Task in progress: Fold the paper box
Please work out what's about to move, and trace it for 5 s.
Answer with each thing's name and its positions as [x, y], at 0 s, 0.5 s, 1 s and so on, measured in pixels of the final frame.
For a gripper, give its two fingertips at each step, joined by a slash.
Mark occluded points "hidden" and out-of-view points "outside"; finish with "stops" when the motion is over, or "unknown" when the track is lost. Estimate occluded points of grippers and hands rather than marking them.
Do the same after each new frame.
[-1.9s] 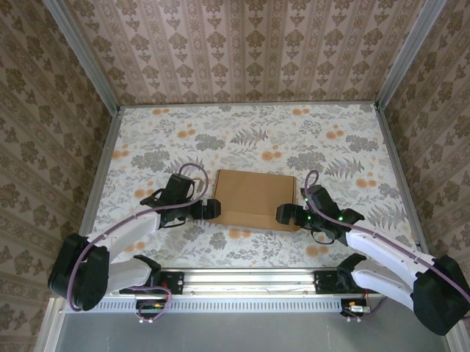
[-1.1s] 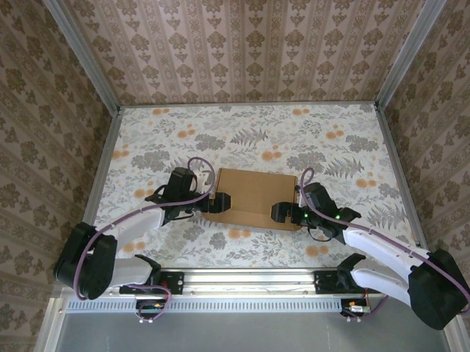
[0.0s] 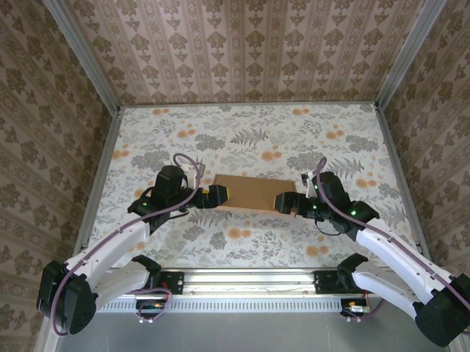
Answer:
brown cardboard box: [253, 196] [251, 201] [249, 202] [248, 200] [249, 199] [250, 199] [251, 202] [252, 204] stops
robot's left gripper: [210, 193]/[228, 193] [205, 199]/[224, 192] [204, 193]/[223, 182] [203, 197]/[222, 184] [203, 194]/[221, 178] [206, 186]/[224, 171] [195, 180]/[212, 166] [185, 178]/[204, 178] [196, 183]/[208, 188] [202, 185]/[206, 187] [205, 186]/[205, 186]
robot's right gripper: [276, 202]/[296, 205] [274, 196]/[294, 203] [275, 191]/[294, 201] [275, 184]/[293, 195] [274, 181]/[293, 192] [275, 179]/[294, 191] [278, 179]/[299, 189] [288, 182]/[311, 184] [295, 192]/[311, 190] [299, 192]/[308, 191] [299, 194]/[301, 193]

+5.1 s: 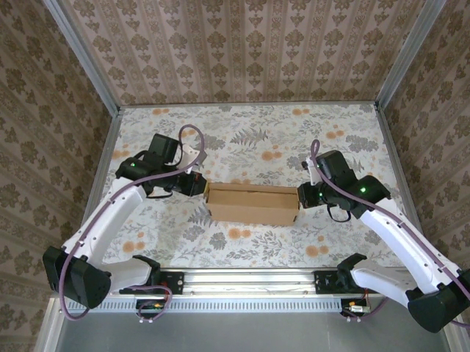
robot's left gripper: [206, 187]/[206, 187] [209, 187]/[209, 187] [209, 190]/[209, 190] [209, 194]/[209, 194] [210, 196]/[210, 196] [210, 198]/[210, 198] [206, 195]/[210, 195] [221, 194]/[223, 194] [220, 200]/[222, 200] stops
robot's right gripper: [300, 193]/[301, 193] [301, 193]/[302, 193] [301, 195]/[302, 195] [300, 194]/[301, 194] [300, 194]/[301, 194] [301, 199]/[302, 199] [300, 201]/[301, 201] [300, 201]/[301, 201] [299, 198]/[305, 197] [291, 194]/[291, 194] [290, 200]/[291, 200]

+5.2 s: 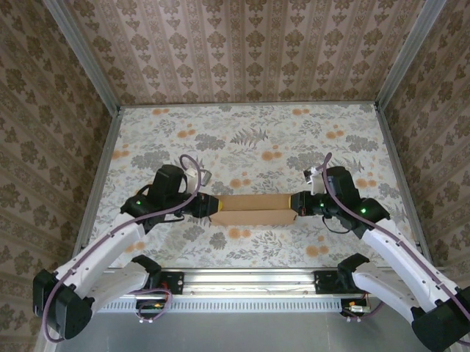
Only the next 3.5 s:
robot's left gripper: [219, 205]/[221, 205] [219, 214]/[222, 215] [215, 229]/[221, 230] [190, 207]/[214, 206] [147, 176]/[174, 174] [141, 176]/[167, 176] [140, 166]/[166, 166] [143, 166]/[168, 166]
robot's right gripper: [288, 202]/[289, 202] [283, 213]/[285, 213] [284, 227]/[289, 227] [286, 203]/[310, 207] [307, 172]/[336, 176] [325, 171]/[353, 174] [315, 166]/[341, 166] [313, 164]/[338, 164]

